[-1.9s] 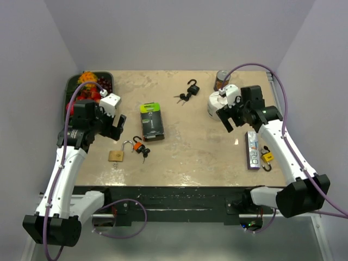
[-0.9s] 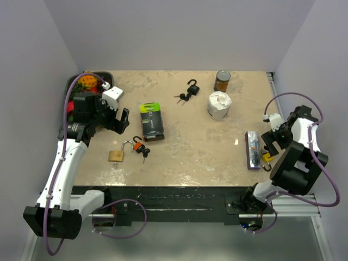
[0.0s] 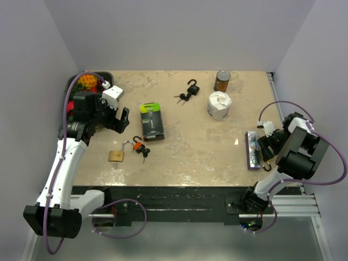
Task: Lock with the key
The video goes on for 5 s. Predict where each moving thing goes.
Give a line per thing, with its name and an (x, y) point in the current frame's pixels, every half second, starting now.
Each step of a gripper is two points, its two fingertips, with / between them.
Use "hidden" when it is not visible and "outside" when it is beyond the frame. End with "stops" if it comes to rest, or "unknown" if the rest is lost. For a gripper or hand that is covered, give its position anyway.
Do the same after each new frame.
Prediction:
yellow padlock: (267, 160) (269, 158) (271, 126) (231, 107) (198, 104) (188, 105) (187, 108) (182, 118) (179, 130) (180, 135) (180, 137)
small keys of the yellow padlock: hidden (263, 150) (268, 116) hidden hidden hidden hidden (187, 120) (189, 128) (190, 135) hidden
robot's left gripper: (111, 112)/(128, 122) (111, 112)/(128, 122) (109, 105)/(127, 115) (127, 101)/(141, 110) (163, 112)/(172, 118) (181, 114)/(186, 117) (185, 112)/(185, 112) (174, 122)/(174, 122) (172, 131)/(172, 132) (173, 136)/(173, 137) (173, 138)/(173, 138)
robot's right gripper: (264, 160)/(274, 154) (267, 158)/(273, 154) (275, 125)/(282, 121) (218, 99)/(225, 96) (197, 101)/(202, 103) (187, 101)/(192, 104) (186, 104)/(191, 107) (199, 108)/(212, 98) (196, 140)/(200, 119) (184, 149)/(183, 131) (182, 143)/(182, 136)

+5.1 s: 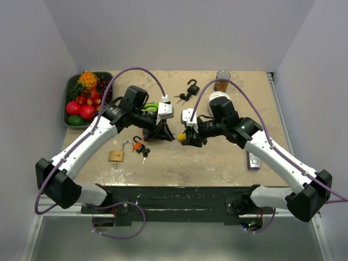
yellow padlock: (179, 138) (179, 138) (180, 139) (176, 139) (177, 134) (176, 130) (174, 132) (174, 133) (175, 135) (178, 136) (180, 136)
robot's left gripper: (173, 138)/(173, 139) (168, 126)/(169, 137) (171, 127)/(171, 138) (173, 129)/(173, 136) (145, 109)/(149, 120) (152, 122)/(155, 136) (164, 125)/(164, 136) (169, 128)/(169, 135) (171, 131)/(171, 134) (174, 136)/(174, 139) (173, 136)/(173, 142)
robot's right gripper: (182, 143)/(182, 136) (183, 144)/(183, 137) (183, 145)/(183, 138) (180, 145)/(179, 138) (179, 142)/(180, 135) (176, 137)/(176, 132) (174, 137)/(175, 133) (174, 138)/(175, 133) (175, 139)/(176, 134) (179, 142)/(179, 136) (181, 140)/(181, 133)

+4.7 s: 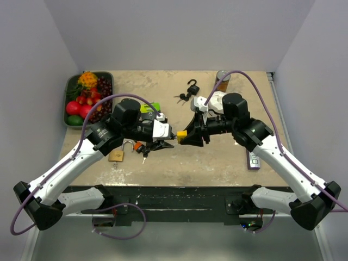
yellow padlock: (179, 136) (181, 136) (182, 137) (182, 138) (182, 139) (179, 139) (170, 139) (168, 141) (169, 141) (167, 143) (166, 144)
small keys of the yellow padlock: hidden hidden hidden hidden hidden hidden (181, 139) (179, 142) (179, 141) (177, 143) (176, 145)
robot's left gripper: (175, 136)/(174, 146) (173, 136)/(173, 139) (175, 140)/(175, 141) (176, 141)/(176, 142) (179, 141)/(179, 142) (178, 142)/(178, 143) (165, 140)/(165, 141) (164, 142)/(164, 143) (165, 142)/(165, 143) (165, 142)/(165, 143) (161, 146)/(161, 147)
robot's right gripper: (181, 141)/(181, 134) (181, 140)/(181, 133) (184, 142)/(184, 135) (182, 143)/(182, 136) (180, 145)/(180, 138) (178, 146)/(179, 139) (181, 144)/(182, 130) (181, 142)/(181, 133) (179, 142)/(179, 137) (182, 139)/(182, 138) (204, 129)/(204, 128)

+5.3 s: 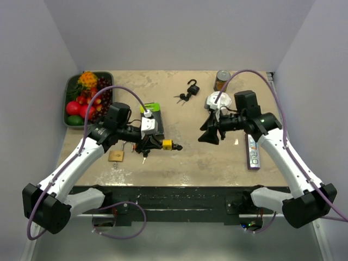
yellow padlock: (166, 145) (170, 145) (171, 145) (172, 144) (172, 143) (169, 143) (171, 145) (174, 151) (176, 156) (178, 161) (178, 163)
small keys of the yellow padlock: (176, 146) (180, 146) (181, 146) (182, 144) (186, 143) (203, 141) (221, 142) (223, 142) (225, 142) (226, 142) hidden
robot's left gripper: (162, 145)/(162, 146) (166, 147)/(166, 148) (167, 146)/(167, 147) (167, 145)/(167, 146) (168, 143)/(168, 144) (164, 143)/(164, 144) (167, 144)/(167, 145) (170, 145)/(170, 146) (170, 153)/(170, 154) (173, 161)/(173, 162) (174, 163)/(173, 164)
robot's right gripper: (198, 140)/(199, 130) (179, 146)/(179, 137) (179, 147)/(179, 138) (180, 144)/(180, 144) (187, 142)/(187, 142) (201, 134)/(201, 134) (225, 138)/(225, 138) (223, 141)/(228, 134) (206, 151)/(207, 129) (196, 171)/(190, 147) (191, 171)/(184, 152)

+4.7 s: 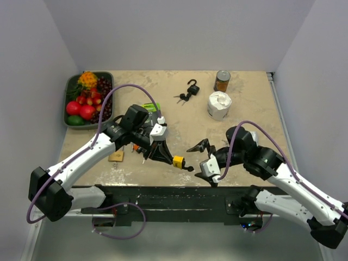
robot's left gripper: (173, 161)/(173, 162) (174, 163)/(173, 164) (173, 163)/(173, 164) (173, 163)/(173, 164) (173, 163)/(173, 164) (174, 164)/(173, 165) (173, 166)/(173, 167) (172, 167)/(172, 168) (170, 157)/(170, 158) (175, 149)/(176, 149) (175, 149)/(176, 149)
robot's right gripper: (194, 174)/(187, 152) (188, 169)/(182, 153) (187, 169)/(182, 155) (187, 170)/(181, 157) (187, 170)/(182, 158) (185, 169)/(181, 159) (183, 169)/(180, 162) (183, 168)/(180, 162) (191, 156)/(191, 133) (181, 160)/(178, 140) (179, 153)/(177, 139)

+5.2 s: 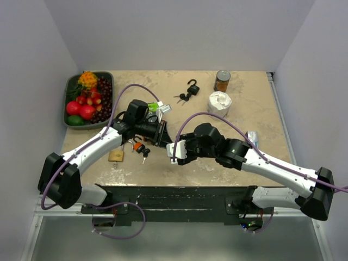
robot's left gripper: (176, 148)/(176, 148) (176, 148)/(176, 149) (163, 128)/(170, 135) (146, 105)/(158, 118) (146, 109)/(158, 121) (148, 113)/(159, 125) (146, 121)/(156, 132) (119, 123)/(128, 137) (134, 141)/(128, 157) (141, 141)/(134, 155) (142, 143)/(135, 155)
robot's right gripper: (179, 152)/(177, 139) (178, 150)/(177, 141) (189, 142)/(192, 132) (203, 142)/(211, 139) (207, 141)/(215, 140) (207, 143)/(216, 142) (200, 139)/(216, 137) (195, 129)/(212, 125) (189, 135)/(204, 126) (185, 138)/(197, 128) (184, 139)/(195, 130)

